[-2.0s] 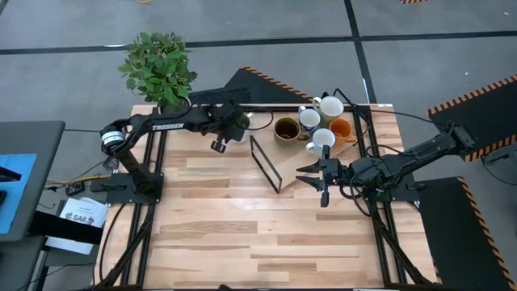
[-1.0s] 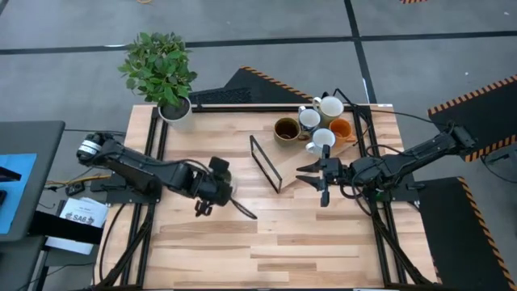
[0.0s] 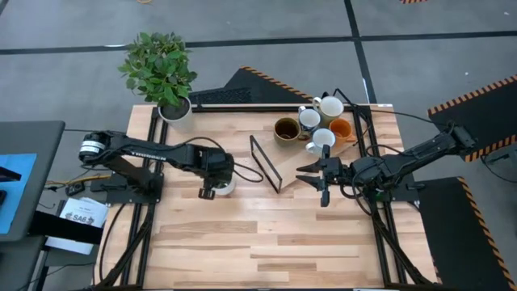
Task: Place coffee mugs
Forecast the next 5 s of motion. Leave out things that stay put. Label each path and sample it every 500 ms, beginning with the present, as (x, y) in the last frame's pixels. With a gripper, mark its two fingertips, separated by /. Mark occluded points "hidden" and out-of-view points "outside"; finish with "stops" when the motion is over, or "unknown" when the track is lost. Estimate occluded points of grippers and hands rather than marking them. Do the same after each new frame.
white mug with green interior: (223, 182) (228, 186) hidden hidden hidden (290, 222) stops
robot's left gripper: (221, 178)/(221, 178) (230, 187)/(230, 187) (257, 212)/(257, 212) (286, 231)/(286, 231) (301, 219)/(301, 219) (277, 218)/(277, 218) (263, 215)/(263, 215) (245, 208)/(245, 208) stops
robot's right gripper: (296, 176)/(296, 170) (296, 176)/(296, 169) (296, 176)/(296, 169) (296, 176)/(296, 169) (303, 181)/(303, 174) (304, 184)/(304, 177) (302, 187)/(302, 180) (298, 203)/(297, 196) (301, 211)/(306, 200) (300, 222)/(308, 213) (297, 226)/(305, 218)

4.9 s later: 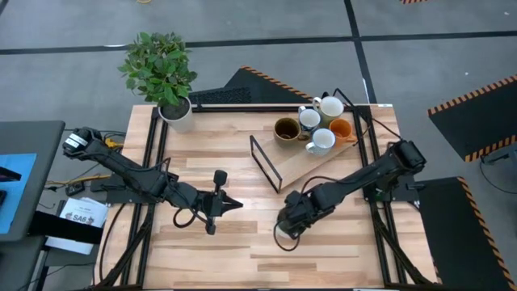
white mug with green interior: (288, 224) (298, 233) (298, 201) (298, 175) (294, 168) (292, 166) stops
robot's left gripper: (243, 205)/(243, 205) (243, 205)/(243, 205) (243, 205)/(243, 205) (243, 205)/(243, 205) (243, 205)/(243, 205) (243, 205)/(243, 205) (243, 205)/(243, 205) (243, 205)/(243, 205) (243, 205)/(243, 205) (239, 200)/(239, 200) (226, 167)/(226, 167)
robot's right gripper: (297, 226)/(305, 218) (306, 221)/(306, 220) (329, 190)/(330, 189) (305, 168)/(307, 167) (306, 161)/(307, 160) (300, 158)/(302, 157) (301, 157)/(303, 156) (299, 158)/(304, 154) (304, 152)/(311, 146) (323, 158)/(326, 155) (318, 164)/(318, 164)

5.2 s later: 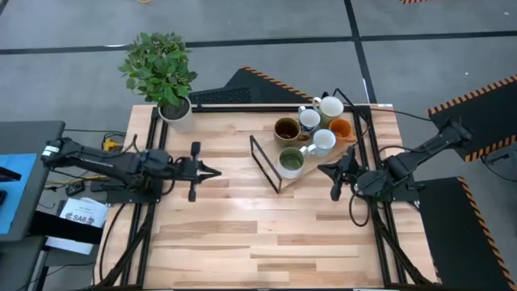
robot's left gripper: (222, 173)/(222, 173) (200, 170)/(200, 170) (202, 177)/(202, 177) stops
robot's right gripper: (318, 166)/(318, 166) (317, 167)/(317, 167) (317, 170)/(317, 170) (315, 170)/(315, 170) (318, 170)/(318, 170) (321, 180)/(321, 179) (321, 179)/(320, 177) (324, 171)/(324, 170) stops

